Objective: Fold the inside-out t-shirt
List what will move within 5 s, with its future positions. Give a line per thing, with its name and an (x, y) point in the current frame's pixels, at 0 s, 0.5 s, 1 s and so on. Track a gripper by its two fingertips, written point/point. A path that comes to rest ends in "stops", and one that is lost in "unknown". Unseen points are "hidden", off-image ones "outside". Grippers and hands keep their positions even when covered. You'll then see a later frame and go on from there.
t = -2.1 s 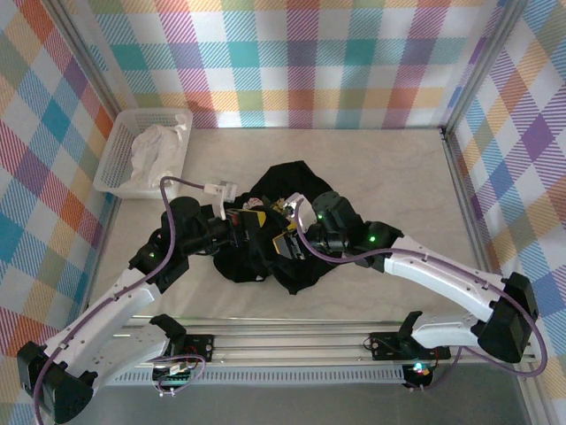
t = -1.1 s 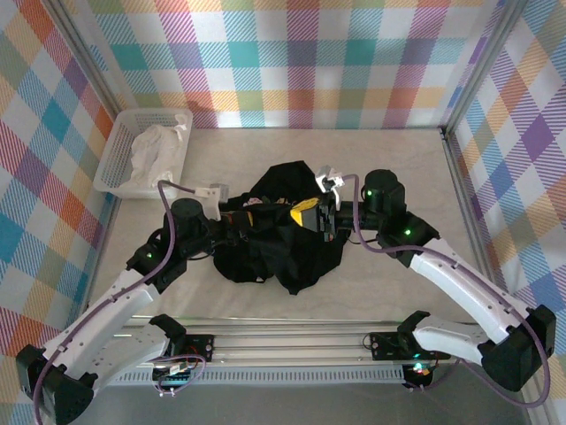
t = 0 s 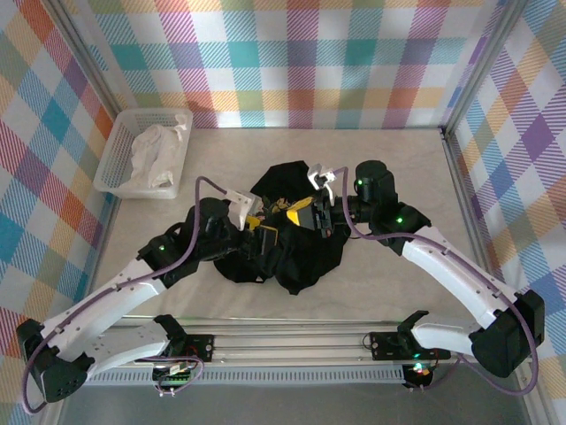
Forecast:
robot's left gripper: (260, 223)/(276, 232) (273, 224)/(273, 225) (275, 222)/(275, 222) (274, 220)/(274, 220) (264, 213)/(264, 213) (249, 206)/(249, 206) (257, 220)/(259, 220) (252, 225)/(271, 232) (284, 219)/(294, 231) (293, 215)/(293, 216) (287, 210)/(288, 210)
robot's right gripper: (289, 213)/(289, 212) (310, 207)/(310, 207) (311, 224)/(317, 218) (294, 247)/(299, 239) (301, 236)/(302, 236) (316, 224)/(316, 223) (310, 216)/(310, 216) (305, 217)/(305, 217) (310, 233)/(310, 233) (335, 218)/(345, 216) (301, 253)/(312, 251)

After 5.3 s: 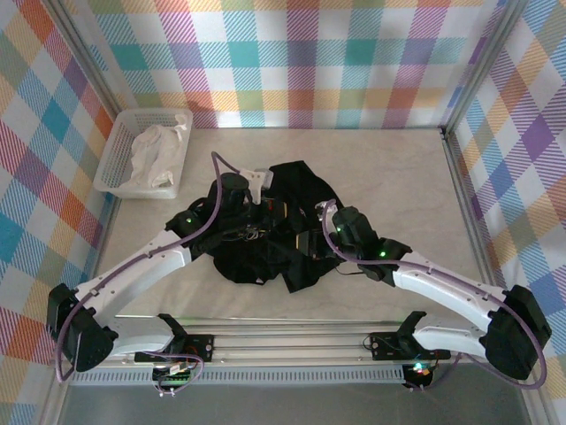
robot's left gripper: (285, 208)/(286, 209) (260, 206)/(261, 206) (250, 213)/(265, 214) (254, 226)/(262, 230) (283, 222)/(290, 228) (290, 211)/(299, 216) (300, 208)/(303, 210) (295, 209)/(295, 209) (286, 218)/(290, 220) (289, 223)/(296, 226) (294, 227)/(294, 227)
robot's right gripper: (297, 239)/(303, 238) (314, 216)/(314, 216) (305, 220)/(305, 219) (303, 214)/(303, 213) (303, 214)/(303, 214) (304, 217)/(304, 217) (305, 219)/(305, 218) (310, 214)/(310, 214) stops

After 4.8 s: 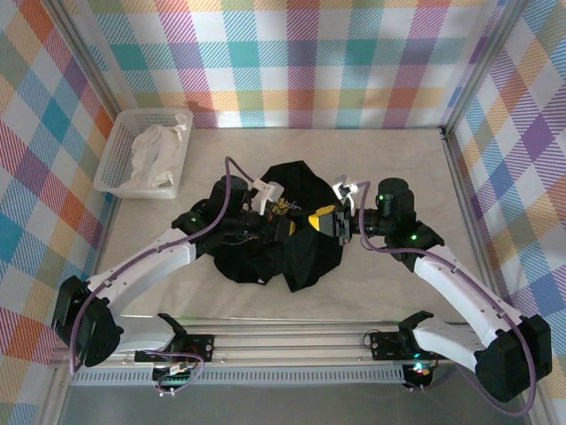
robot's left gripper: (293, 226)/(294, 227) (292, 224)/(292, 224) (286, 226)/(286, 226) (269, 232)/(282, 236) (271, 235)/(283, 232) (276, 225)/(276, 225) (270, 197)/(270, 198) (275, 204)/(276, 204) stops
robot's right gripper: (311, 218)/(311, 217) (313, 215)/(313, 214) (312, 209)/(312, 209) (314, 222)/(314, 222) (315, 222)/(315, 222) (316, 222)/(316, 221) (307, 231)/(315, 219) (277, 247)/(283, 233) (265, 239)/(272, 222) (264, 231)/(271, 216) (265, 217)/(266, 216)

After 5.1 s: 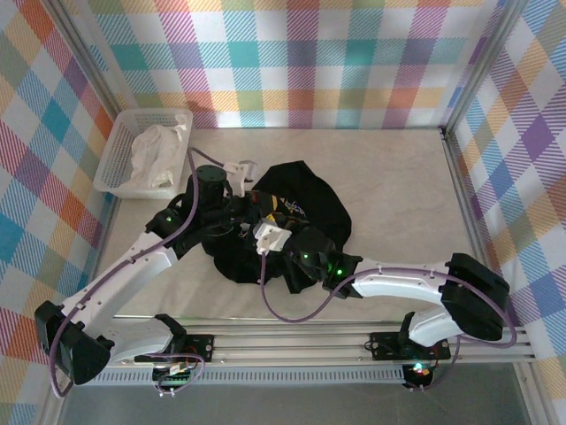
black floral t-shirt: (278, 226) (277, 226) (279, 225) (281, 225) (282, 225) (281, 225) (281, 225) (277, 225) (274, 225) (271, 223) (260, 215)
robot's left gripper: (276, 201)/(276, 201) (265, 192)/(265, 192) (250, 218)/(261, 218) (247, 222)/(264, 232) (254, 219)/(270, 238) (260, 216)/(272, 235) (267, 225)/(267, 225) (221, 192)/(221, 192) (201, 198)/(201, 198) (189, 196)/(189, 196) (154, 145)/(154, 145)
robot's right gripper: (266, 216)/(266, 215) (288, 213)/(288, 212) (299, 193)/(300, 192) (304, 177)/(304, 177) (299, 179)/(300, 178) (299, 179)/(299, 179) (299, 179)/(299, 179) (295, 181)/(304, 177) (321, 215)/(335, 212) (310, 237)/(312, 236) (362, 159)/(363, 159)

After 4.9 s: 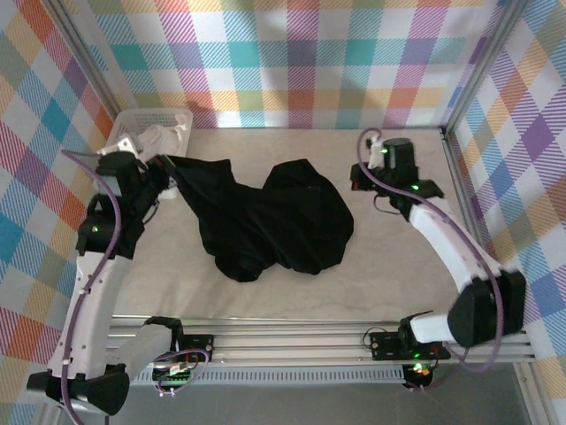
black floral t-shirt: (264, 215) (246, 213) (250, 217) (274, 195) (298, 174) (272, 212) (267, 220) (267, 220) (267, 217) (264, 154) (287, 193)
robot's left gripper: (164, 160)/(164, 160) (150, 140)/(150, 140) (162, 155)/(162, 155) (162, 153)/(162, 153) (127, 130)/(127, 130) (159, 166)/(159, 166) (161, 171)/(161, 171) (162, 172)/(162, 171) (158, 169)/(159, 169) (47, 93)/(47, 93) (119, 89)/(119, 88)
robot's right gripper: (351, 172)/(352, 172) (326, 183)/(338, 182) (288, 196)/(302, 197) (327, 168)/(327, 168) (380, 121)/(381, 121) (326, 177)/(334, 178) (326, 214)/(338, 212) (332, 222)/(338, 221) (348, 190)/(348, 190) (448, 99)/(449, 99) (418, 100)/(419, 100)

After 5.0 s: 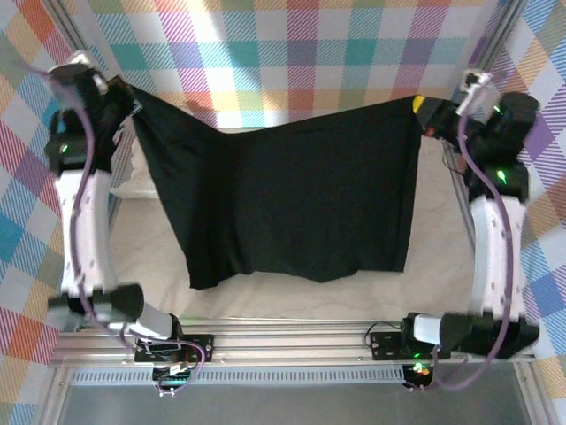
black floral t-shirt: (287, 193) (274, 112) (259, 160) (270, 180) (278, 197) (282, 208) stops
robot's left gripper: (121, 88)/(121, 88) (80, 31)/(80, 31) outside (85, 11)/(85, 11) (186, 86)/(202, 80) (203, 135)/(224, 122) (288, 233)/(311, 246) (337, 241)/(344, 254) (326, 241)/(326, 241) (325, 246)/(326, 246) (325, 246)/(325, 246)
robot's right gripper: (417, 100)/(418, 100) (430, 61)/(431, 61) (481, 98)/(482, 97) (439, 70)/(440, 70) (370, 87)/(379, 88) (376, 170)/(392, 174) (384, 236)/(391, 239) (383, 220)/(384, 221) (363, 198)/(369, 200) (352, 215)/(367, 215) (356, 216)/(366, 214)

